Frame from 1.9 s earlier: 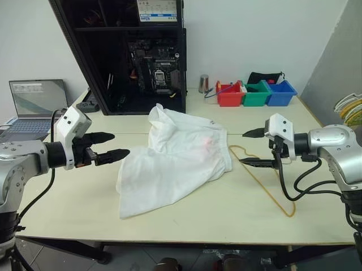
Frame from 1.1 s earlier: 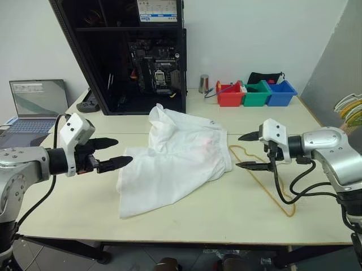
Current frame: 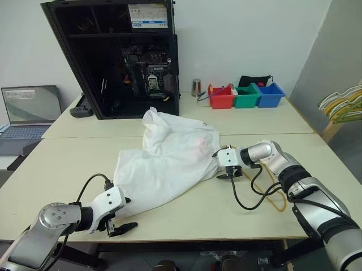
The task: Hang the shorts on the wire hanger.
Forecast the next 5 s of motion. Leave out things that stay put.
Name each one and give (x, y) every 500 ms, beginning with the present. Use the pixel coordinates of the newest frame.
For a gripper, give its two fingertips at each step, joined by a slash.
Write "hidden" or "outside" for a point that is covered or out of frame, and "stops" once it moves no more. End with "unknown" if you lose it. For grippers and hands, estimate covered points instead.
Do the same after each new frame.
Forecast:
white shorts: (164, 160) (169, 160) (178, 167) (177, 173) (173, 175) (165, 162) (158, 150) (158, 154) (160, 181) (132, 53) (150, 115)
yellow wire hanger: (259, 173) (260, 174) (262, 175) (261, 175) (260, 175) (254, 175) (247, 174) (248, 175) (254, 176) (248, 178) (242, 177)
left gripper: (131, 200)/(138, 224) (131, 203)/(135, 212) (131, 207)/(133, 210) (123, 216)/(125, 220) (118, 220)/(120, 224) (108, 195)/(111, 199) (99, 170)/(102, 174) (93, 181)/(96, 185) (103, 232)/(105, 237) outside (91, 165)/(94, 168)
right gripper: (212, 156)/(216, 177) (222, 165)/(223, 173) (230, 187)/(229, 192) (228, 197)/(227, 203) (224, 194)/(223, 199) (213, 172)/(213, 177) (201, 151)/(202, 155) (203, 164)/(203, 168) (211, 192)/(212, 196) (184, 39)/(185, 41) (192, 121)/(192, 124)

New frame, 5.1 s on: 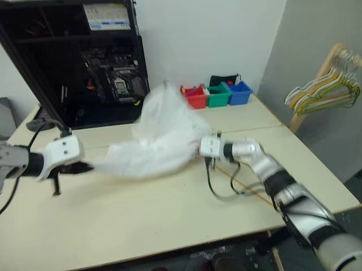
white shorts: (156, 139) (159, 178) (135, 105) (139, 127) (145, 164) (150, 185) (150, 187) (149, 188) (137, 196) stops
yellow wire hanger: (240, 177) (249, 178) (249, 177) (236, 172) (243, 174) (248, 177) (247, 177) (247, 175) (236, 172) stops
left gripper: (91, 165)/(94, 168) (97, 221)/(99, 226) (74, 82)/(75, 86) (94, 145)/(97, 147) (102, 203)/(104, 208) (100, 238)/(98, 244) (106, 238)/(93, 252) (134, 197)/(123, 227) (183, 158)/(189, 183) (185, 165)/(190, 190) (181, 165)/(187, 190)
right gripper: (196, 151)/(196, 155) (206, 190)/(207, 195) (187, 82)/(187, 86) (184, 128)/(184, 131) (195, 174)/(196, 178) (206, 195)/(207, 200) (209, 197)/(213, 210) (228, 180)/(229, 205) (272, 166)/(259, 183) (270, 168)/(259, 185) (264, 173)/(257, 184)

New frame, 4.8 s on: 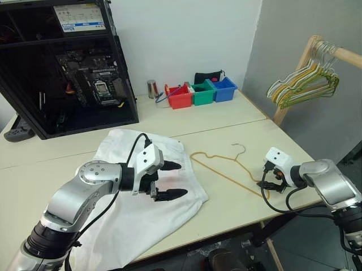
yellow wire hanger: (232, 172) (235, 172) (241, 152) (247, 133) (223, 123) (204, 114) (198, 113) (198, 116) (202, 119) (206, 128) (216, 131)
left gripper: (182, 167)/(188, 191) (179, 163)/(186, 188) (169, 136)/(177, 158) (158, 110)/(168, 128) (155, 102)/(163, 119) (162, 112)/(166, 130) (169, 133)/(169, 147) (167, 136)/(168, 141) (171, 138)/(172, 141) (177, 142)/(178, 145) (182, 134)/(182, 137)
right gripper: (266, 168)/(256, 183) (260, 181)/(257, 185) (265, 167)/(263, 171) (270, 152)/(269, 156) (253, 132)/(252, 135) (238, 116)/(238, 119) (233, 115)/(233, 117) (233, 116)/(233, 118) (233, 118)/(234, 123) (238, 124)/(235, 146) (248, 125)/(240, 148)

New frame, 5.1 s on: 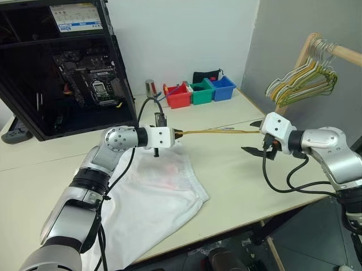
white shorts: (135, 198) (136, 198) (136, 198) (136, 198) (136, 198) (140, 195) (149, 191) (151, 190) (152, 189) stops
yellow wire hanger: (218, 131) (221, 139) (221, 140) (217, 136) (217, 134) (237, 146) (247, 176) (252, 184) (253, 184) (253, 183) (259, 191)
left gripper: (183, 132)/(183, 135) (184, 133)/(183, 137) (184, 134)/(183, 138) (185, 127)/(185, 140) (180, 117)/(184, 141) (158, 139)/(172, 162) (151, 168)/(168, 188) stops
right gripper: (249, 125)/(241, 147) (252, 127)/(245, 148) (246, 137)/(246, 142) (244, 139)/(244, 143) (247, 145)/(245, 148) (259, 175)/(258, 177) (265, 213)/(265, 216) (268, 225)/(268, 227) (270, 225)/(270, 227) (271, 225)/(271, 228) (274, 236)/(274, 238)

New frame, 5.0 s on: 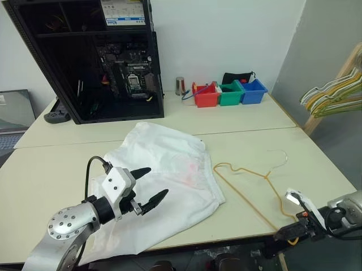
white shorts: (154, 189) (153, 187) (151, 188) (152, 188) (151, 188) (150, 187) (149, 187) (150, 187) (150, 187) (152, 175) (164, 140)
yellow wire hanger: (259, 191) (249, 187) (247, 193) (244, 191) (235, 183) (224, 177) (221, 175) (223, 173) (219, 172) (210, 148) (201, 109)
left gripper: (151, 169)/(169, 190) (151, 167)/(168, 187) (152, 166)/(169, 187) (153, 167)/(170, 189) (154, 167)/(170, 190) (154, 165)/(170, 188) (154, 165)/(170, 188) (155, 166)/(171, 189) (153, 170)/(170, 193) (153, 160)/(169, 184) (150, 122)/(162, 147)
right gripper: (274, 236)/(274, 238) (265, 231)/(266, 234) (266, 242)/(267, 244) (261, 236)/(262, 239) (250, 226)/(250, 228) (238, 219)/(238, 221) (234, 214)/(234, 216) (235, 212)/(235, 214) (230, 209)/(231, 211) (218, 181)/(218, 183) (212, 142)/(213, 144)

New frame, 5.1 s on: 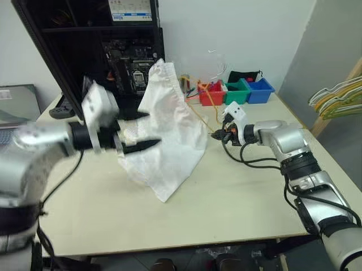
white shorts: (167, 133) (155, 146) (148, 150) (142, 151) (143, 148) (143, 148) (141, 151) (139, 160) (136, 161) stops
yellow wire hanger: (199, 101) (186, 111) (181, 115) (178, 116) (178, 114) (176, 113) (175, 117) (168, 131) (156, 112) (154, 109) (152, 109)
left gripper: (150, 114)/(161, 140) (115, 67)/(129, 94) (141, 92)/(151, 117) (150, 100)/(147, 126) (152, 104)/(153, 115) (154, 107)/(154, 112) (153, 116)/(153, 121) (140, 134)/(140, 139) (130, 135)/(132, 137) stops
right gripper: (211, 134)/(212, 137) (215, 133)/(215, 135) (214, 128)/(214, 131) (212, 124)/(212, 127) (210, 125)/(210, 128) (210, 128)/(210, 130) (212, 125)/(205, 141) (235, 122)/(224, 143) (193, 137)/(184, 156) (176, 137)/(169, 154) (172, 142)/(169, 149)

